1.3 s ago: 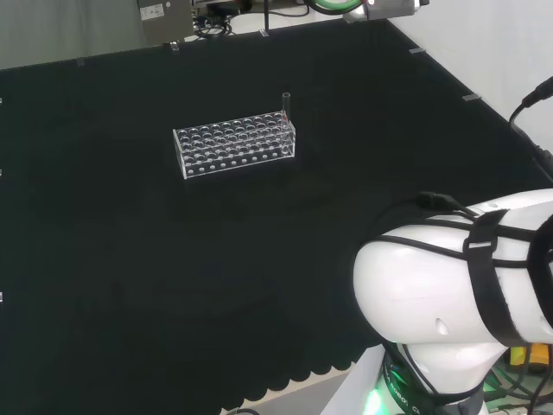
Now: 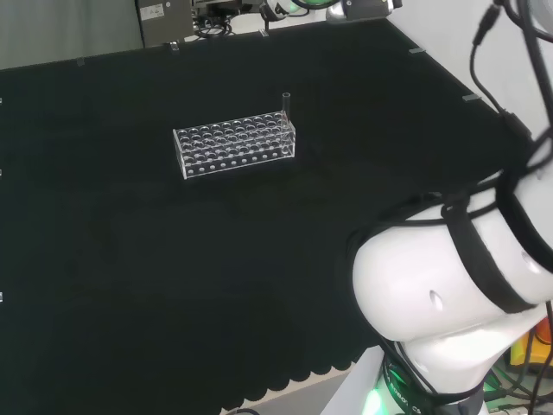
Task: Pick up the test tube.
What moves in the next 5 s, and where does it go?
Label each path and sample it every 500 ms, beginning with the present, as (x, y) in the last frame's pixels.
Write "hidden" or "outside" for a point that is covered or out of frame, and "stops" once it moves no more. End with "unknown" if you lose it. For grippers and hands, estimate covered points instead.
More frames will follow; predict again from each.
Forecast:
robot's hand: outside (275, 7) (279, 31) (277, 55) (286, 73) (291, 87) (288, 98) (285, 104) (280, 103) (280, 103) (274, 103)

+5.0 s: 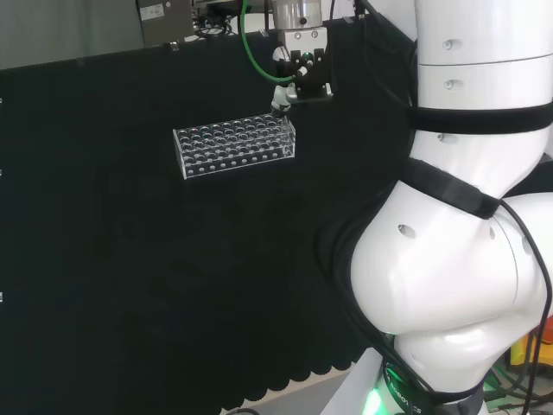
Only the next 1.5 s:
clear glass test tube: (285, 122) (285, 106) (289, 89) (291, 64)
robot's hand: (274, 103) (273, 83) (275, 65) (276, 36)

